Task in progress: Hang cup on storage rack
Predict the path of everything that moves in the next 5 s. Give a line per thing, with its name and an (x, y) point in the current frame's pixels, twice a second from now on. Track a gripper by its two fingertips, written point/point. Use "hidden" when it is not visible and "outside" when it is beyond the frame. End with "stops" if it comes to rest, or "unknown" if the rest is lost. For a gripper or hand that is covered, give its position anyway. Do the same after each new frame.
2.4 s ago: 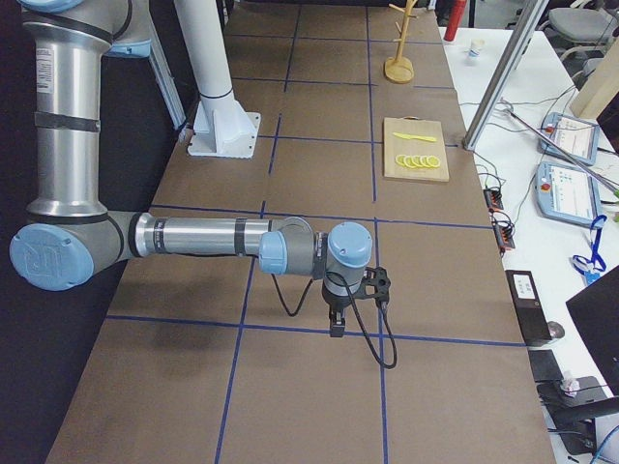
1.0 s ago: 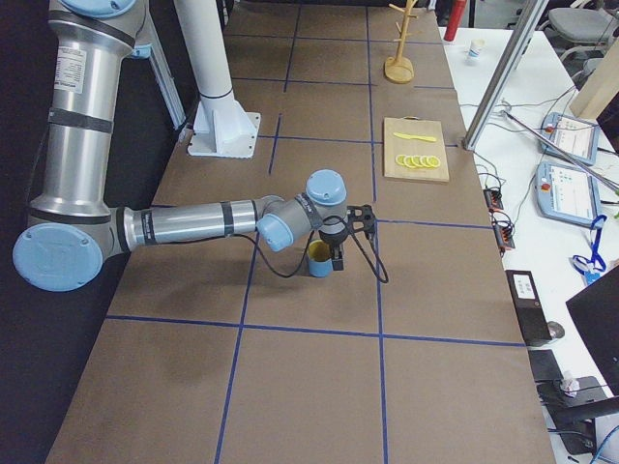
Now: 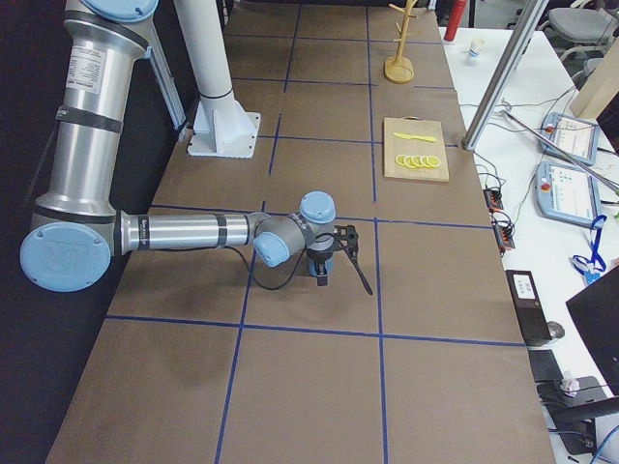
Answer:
blue cup with yellow interior: (320, 259) (320, 261) (327, 227) (335, 187) (342, 150) (337, 141) (332, 133) stops
robot's right gripper: (319, 257)/(322, 282) (319, 266)/(321, 279) (325, 262)/(325, 263) (343, 210)/(343, 211) (342, 154)/(342, 155) (334, 129)/(334, 129) (329, 131)/(329, 131) (329, 136)/(329, 137) (330, 122)/(329, 132) (348, 111)/(347, 128) (376, 148)/(380, 167)

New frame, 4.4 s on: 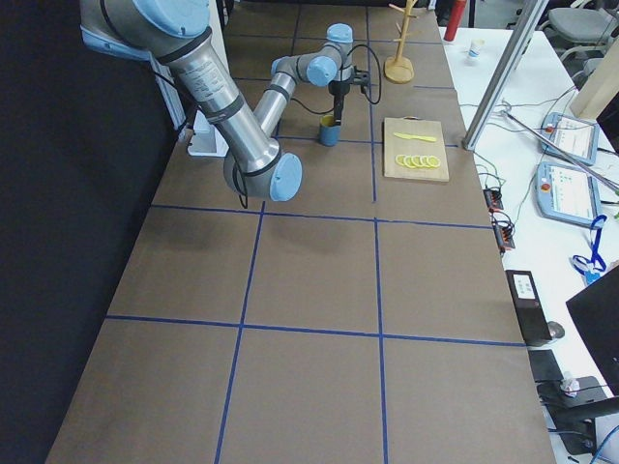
robot's left gripper: outside outside outside outside outside/(352, 0) (366, 30)/(351, 33) (356, 65)/(337, 64) (342, 93)/(322, 94) (329, 109)/(309, 113) (330, 122)/(311, 126) (332, 126)/(315, 131)
robot's right gripper: (340, 110)/(339, 125) (368, 133)/(371, 150) (378, 189)/(387, 210) (361, 252)/(375, 279) (329, 288)/(337, 321) stops

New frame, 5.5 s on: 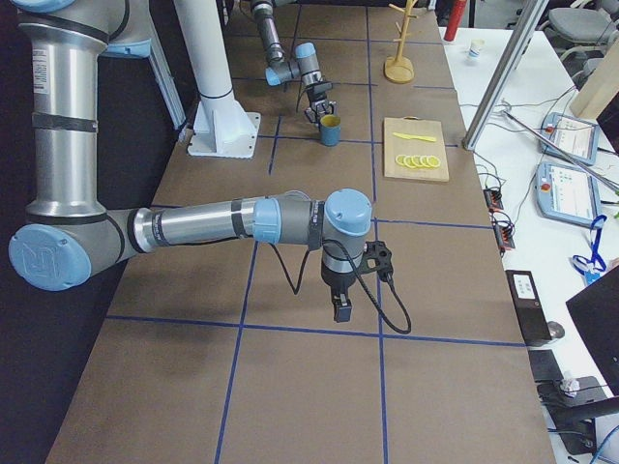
blue cup with yellow interior: (330, 130) (345, 116) (360, 101) (379, 81) (404, 52) (412, 38) (416, 27) (419, 18) stops
robot's left gripper: (330, 130)/(321, 133) (328, 129)/(324, 130) (340, 115)/(336, 116) (371, 89)/(371, 88) (395, 59)/(398, 55) (413, 32)/(417, 28) (415, 20)/(418, 15) (410, 18)/(413, 13) stops

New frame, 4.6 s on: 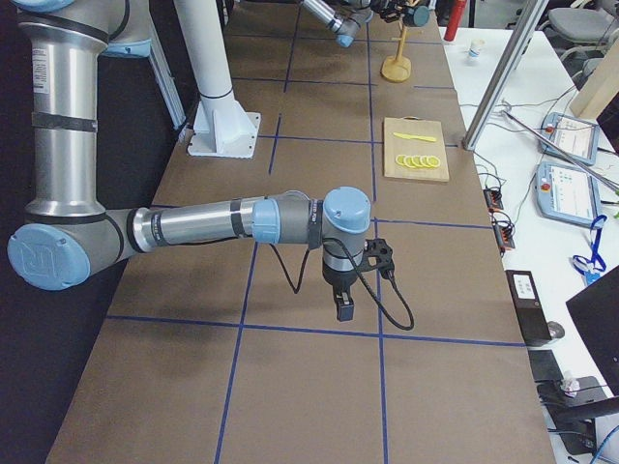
robot's left gripper: (409, 16)/(411, 11) (405, 17)/(407, 12) (403, 18)/(405, 13) (402, 19)/(404, 15) (401, 21)/(404, 14) (394, 25)/(402, 7) (383, 16)/outside (368, 12)/outside (368, 2)/outside outside outside

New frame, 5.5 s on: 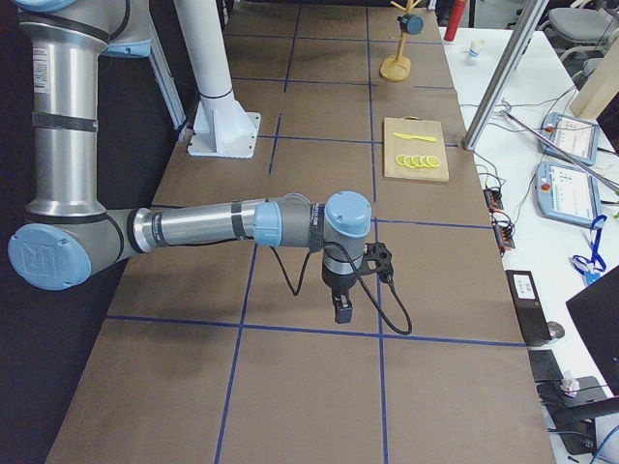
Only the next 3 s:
robot's right gripper: (333, 286)/(340, 319) (332, 287)/(339, 319) (332, 287)/(339, 320) (331, 288)/(337, 321) (317, 302)/(319, 336) stops

